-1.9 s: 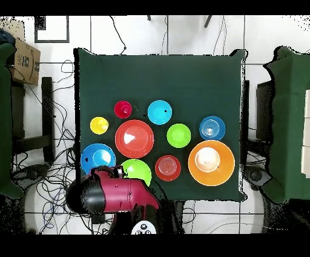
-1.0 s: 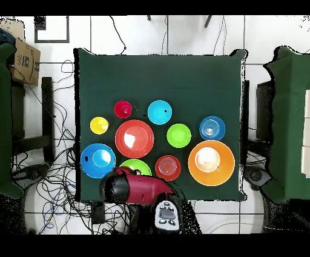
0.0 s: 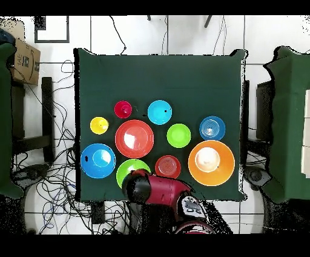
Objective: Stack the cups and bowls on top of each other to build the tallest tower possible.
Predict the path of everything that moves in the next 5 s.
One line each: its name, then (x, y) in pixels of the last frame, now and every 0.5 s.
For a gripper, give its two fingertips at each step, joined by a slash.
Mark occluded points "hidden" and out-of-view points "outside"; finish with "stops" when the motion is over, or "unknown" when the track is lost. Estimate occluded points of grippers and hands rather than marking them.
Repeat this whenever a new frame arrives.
gripper: (140, 172)/(149, 174) (142, 173)/(151, 174) (145, 170)/(153, 171) (145, 170)/(154, 170) (145, 169)/(154, 170) (142, 167)/(151, 167) (141, 167)/(149, 167) (141, 168)/(150, 168) (143, 169)/(148, 170) stops

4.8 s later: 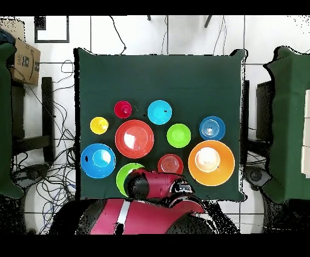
large green bowl: (133, 180) (133, 175) (134, 167) (137, 158) (142, 156) (148, 153) (155, 149) (158, 147) (159, 149) stops
large red bowl: (135, 139) (134, 139) (135, 134) stops
gripper: (144, 171)/(148, 171) (144, 169)/(148, 169) (146, 165)/(146, 165) (151, 159)/(151, 159) (155, 156)/(155, 156) (162, 157)/(162, 157) (170, 151)/(170, 151) (172, 148)/(172, 148) (173, 152)/(173, 152) stops

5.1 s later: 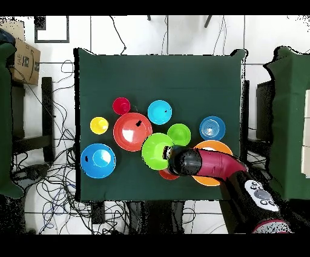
large green bowl: (159, 151) (160, 146) (160, 140) (157, 137) (147, 139) (140, 139) (141, 140) (142, 139) (140, 137) (139, 137) (134, 137)
gripper: (173, 151)/(173, 151) (173, 148)/(173, 148) (175, 140)/(175, 140) (174, 137)/(174, 137) (159, 138)/(159, 138) (154, 139)/(154, 139) (156, 139)/(156, 139) (155, 138)/(155, 138) (154, 136)/(154, 136) (154, 136)/(154, 136) (148, 137)/(148, 137)

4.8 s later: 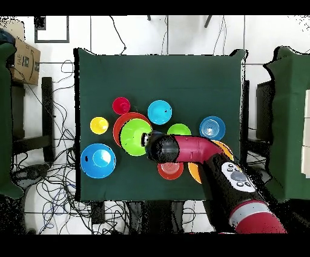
large green bowl: (138, 137) (130, 138) (130, 137) (132, 138) (136, 139) (139, 139) stops
large red bowl: (132, 131) (133, 132) (132, 133) (132, 133) (138, 134) (143, 136) stops
gripper: (152, 136)/(152, 136) (143, 137)/(143, 137) (144, 137)/(144, 137) (146, 137)/(146, 137) (143, 138)/(151, 138) (145, 141)/(154, 141) (147, 141)/(156, 141) (150, 138)/(158, 139) (153, 131)/(162, 132) (156, 128)/(166, 130) (163, 131)/(173, 133)

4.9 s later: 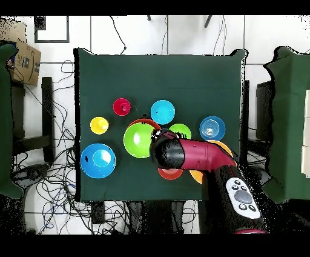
gripper: (162, 131)/(172, 132) (167, 132)/(176, 134) (165, 134)/(174, 136) (170, 132)/(179, 135) (175, 131)/(185, 134) (177, 133)/(186, 136) (178, 136)/(187, 138) (182, 136)/(191, 138) (185, 132)/(194, 134) (183, 128)/(192, 130) (181, 123)/(190, 125)

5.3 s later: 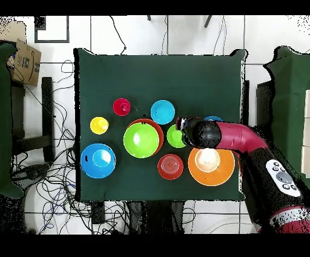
gripper: (181, 120)/(190, 121) (187, 118)/(196, 120) (195, 117)/(204, 119) (195, 121)/(204, 123) (193, 128)/(202, 129) (192, 131)/(201, 133) (194, 131)/(202, 132) (194, 131)/(202, 132) (195, 130)/(203, 131) (202, 126)/(203, 126) (202, 126)/(203, 126)

